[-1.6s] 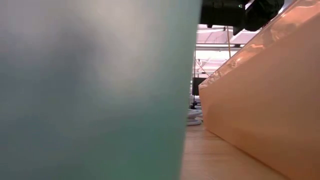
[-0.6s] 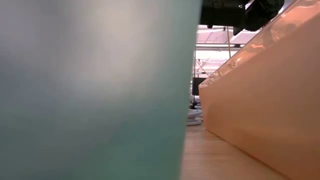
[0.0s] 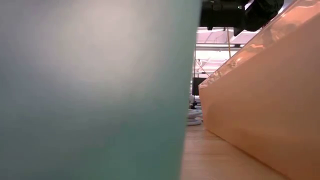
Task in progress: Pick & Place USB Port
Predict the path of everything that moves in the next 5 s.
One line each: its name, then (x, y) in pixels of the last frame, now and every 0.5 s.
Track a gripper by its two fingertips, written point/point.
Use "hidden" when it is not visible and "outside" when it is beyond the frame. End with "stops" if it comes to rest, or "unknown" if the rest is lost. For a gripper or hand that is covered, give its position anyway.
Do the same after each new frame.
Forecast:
translucent teal bin: (95, 87) (95, 87) (94, 87) (90, 87) (90, 87) (90, 87) (90, 87) (90, 87) (86, 89) stops

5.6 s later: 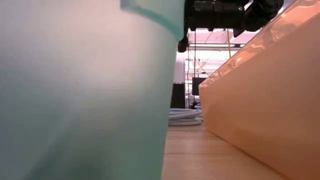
coiled light blue cable: (180, 117) (180, 117) (180, 117) (180, 117) (180, 117) (180, 117) (178, 117) (173, 117) stops
thin white USB cable: (205, 120) (205, 120) (205, 120) (205, 120) (205, 120) (204, 120) (202, 120) (198, 120) stops
black robot gripper: (133, 37)/(138, 42) (141, 39)/(147, 44) (150, 41)/(157, 46) (176, 60)/(186, 64) (209, 94)/(227, 95) (210, 109)/(230, 109) (206, 112)/(226, 112) (207, 102)/(227, 102) (210, 106)/(230, 106) (213, 115)/(230, 115) (213, 111)/(230, 111)

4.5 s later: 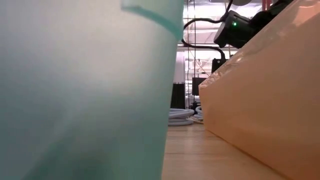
coiled light blue cable: (173, 117) (173, 117) (173, 117) (173, 117) (173, 117) (173, 117) (173, 117) (173, 117) (173, 117) (170, 117) (166, 117)
coiled light blue cable: (208, 113) (208, 113) (208, 113) (208, 113) (207, 112) (205, 112) (205, 113) (204, 113) (205, 113) (199, 110) (196, 92)
thin white USB cable: (198, 120) (198, 120) (198, 120) (198, 120) (198, 120) (198, 120) (198, 120) (198, 120) (198, 120) (193, 120) (187, 120)
black robot gripper: (213, 115)/(230, 115) (213, 111)/(230, 111) (213, 107)/(231, 107) (217, 107)/(234, 107) (211, 114)/(229, 114) (208, 116)/(225, 116) (209, 112)/(227, 112) (207, 115)/(223, 115) (207, 116)/(217, 116) (202, 111)/(209, 112) (197, 94)/(203, 94)

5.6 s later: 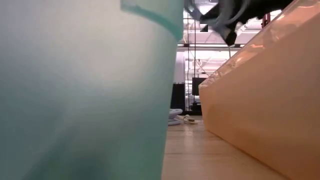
coiled light blue cable: (218, 8) (255, 4) (285, 1) hidden hidden hidden hidden hidden hidden hidden hidden
black robot gripper: (201, 18)/(207, 15) outside outside outside outside outside outside outside outside (209, 51)/(220, 45) (173, 42)/(167, 22)

